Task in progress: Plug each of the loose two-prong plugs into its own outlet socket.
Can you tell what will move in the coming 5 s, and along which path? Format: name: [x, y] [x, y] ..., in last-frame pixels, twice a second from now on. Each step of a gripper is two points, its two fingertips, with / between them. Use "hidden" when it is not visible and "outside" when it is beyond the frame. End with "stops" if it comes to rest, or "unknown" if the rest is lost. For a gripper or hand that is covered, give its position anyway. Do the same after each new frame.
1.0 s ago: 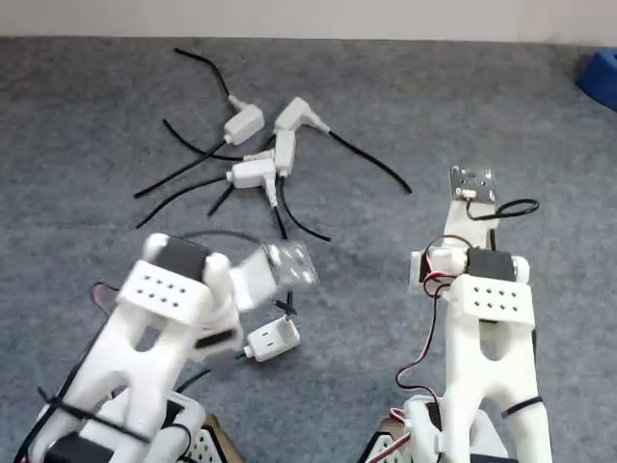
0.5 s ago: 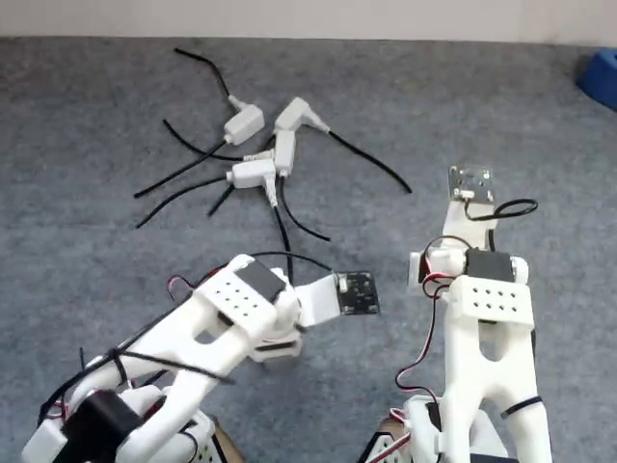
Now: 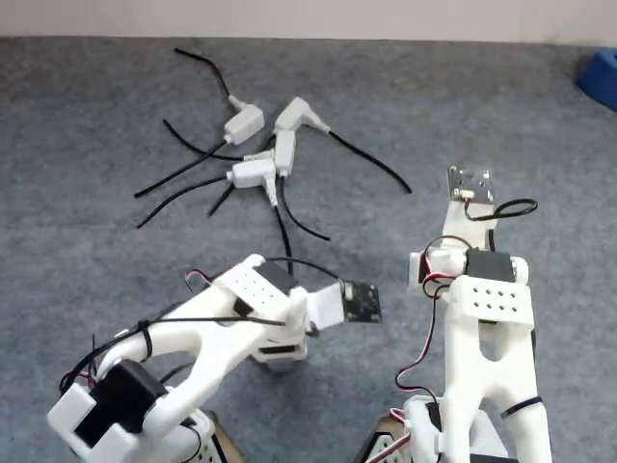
white plug and socket pair with black cords: [281, 153] [280, 143] stops
left gripper: [273, 332]/[278, 353] [239, 204]/[250, 220] [228, 164]/[254, 185] [198, 153]/[233, 175] [195, 209]/[244, 231] [190, 251]/[246, 271] [191, 270]/[245, 288] [191, 284]/[245, 301] [194, 322]/[240, 340] stops
right gripper: [432, 278]/[445, 279] [424, 279]/[437, 279] [408, 283]/[422, 282] [419, 284]/[433, 283] [406, 288]/[422, 286] [396, 294]/[412, 292] [393, 306]/[408, 305] [414, 299]/[427, 299] [410, 324]/[423, 324] stops

